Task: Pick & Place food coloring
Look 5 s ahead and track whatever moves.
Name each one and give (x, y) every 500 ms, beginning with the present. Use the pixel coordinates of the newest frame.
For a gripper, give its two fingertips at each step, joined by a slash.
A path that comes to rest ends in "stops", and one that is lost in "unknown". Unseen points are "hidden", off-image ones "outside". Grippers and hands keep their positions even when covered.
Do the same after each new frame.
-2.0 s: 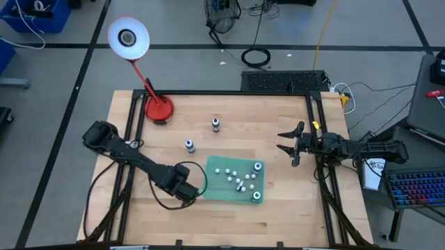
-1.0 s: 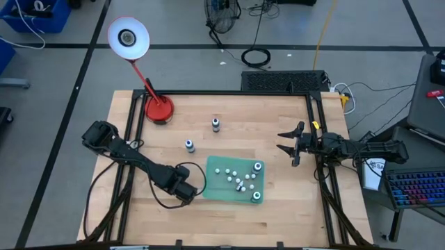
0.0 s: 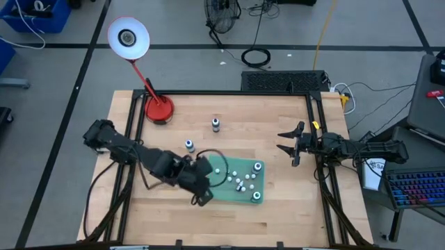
robot's left gripper: (208, 180)/(210, 183) (231, 182)/(232, 185) (230, 186)/(231, 188) (228, 185)/(229, 188) (227, 184)/(228, 186) (226, 182)/(230, 191) (219, 164)/(223, 175) (216, 124)/(222, 133) (214, 107)/(221, 115) (209, 117)/(214, 125) (211, 118)/(217, 126)

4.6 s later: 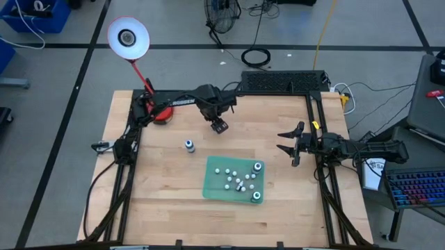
robot's left gripper: (209, 119)/(214, 126) (211, 118)/(217, 126) (214, 119)/(219, 126) (214, 120)/(217, 125) (213, 123)/(216, 129) (211, 153)/(214, 159) (213, 157)/(216, 163) (213, 159)/(215, 165) (214, 161)/(216, 167) (214, 159)/(217, 168) (210, 152)/(215, 162)

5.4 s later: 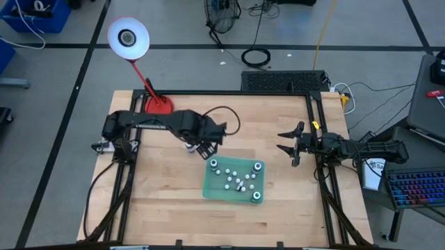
blue food coloring bottle: (190, 146) (190, 146) (190, 146) hidden hidden hidden hidden hidden hidden hidden (213, 187)
robot's left gripper: (195, 134)/(203, 144) (189, 125)/(197, 134) (183, 135)/(190, 143) (184, 142)/(191, 149) (186, 142)/(192, 149) (187, 143)/(192, 148) (206, 156)/(209, 162) (212, 180)/(214, 186) (212, 180)/(214, 186) (211, 180)/(216, 191) (202, 164)/(203, 182)

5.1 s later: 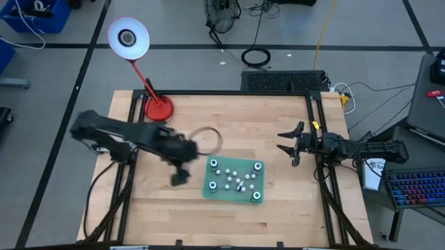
robot's left gripper: (192, 158)/(194, 176) (181, 140)/(176, 163) (173, 133)/(169, 151) (174, 129)/(175, 146) stops

